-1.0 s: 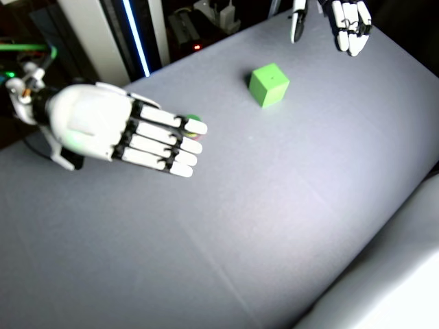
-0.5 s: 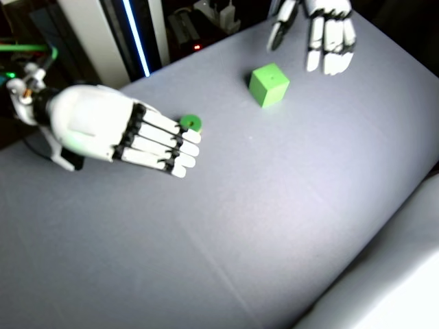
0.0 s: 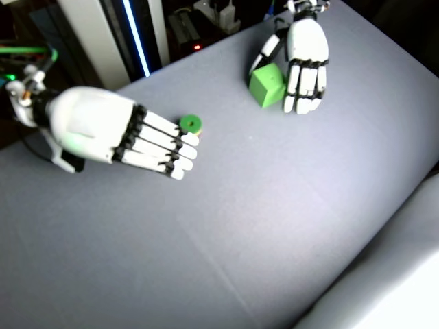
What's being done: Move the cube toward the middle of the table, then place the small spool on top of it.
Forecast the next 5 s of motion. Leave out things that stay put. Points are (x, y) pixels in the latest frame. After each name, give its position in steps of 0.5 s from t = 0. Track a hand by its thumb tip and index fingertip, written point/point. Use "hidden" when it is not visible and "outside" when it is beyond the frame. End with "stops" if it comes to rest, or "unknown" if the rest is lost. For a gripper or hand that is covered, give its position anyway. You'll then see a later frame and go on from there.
green cube: (268, 85) (267, 89) (266, 104) (259, 124) (254, 132) (253, 134) stops
left hand: (160, 120)/(197, 142) (160, 120)/(197, 141) (159, 122)/(195, 144) (162, 122)/(202, 142) (169, 120)/(208, 135) (176, 118)/(209, 127) (184, 116)/(211, 120) (188, 116)/(211, 118) (191, 117)/(210, 120) (194, 119)/(209, 123) (196, 119)/(209, 125)
right hand: (251, 74)/(287, 111) (262, 74)/(282, 112) (268, 86)/(279, 127) (262, 107)/(272, 151) (264, 98)/(282, 134) (273, 70)/(306, 90) (282, 42)/(331, 46) (286, 30)/(342, 27) (287, 29)/(345, 26) stops

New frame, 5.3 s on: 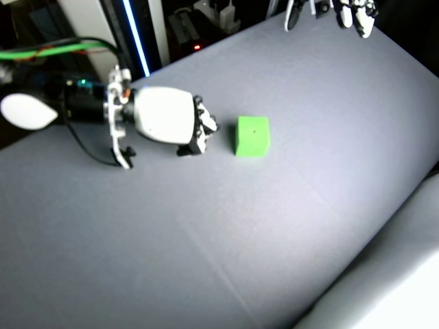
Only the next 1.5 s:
left hand: (196, 119)/(209, 126) (244, 115)/(259, 122) (259, 115)/(272, 122) (264, 115)/(285, 119)

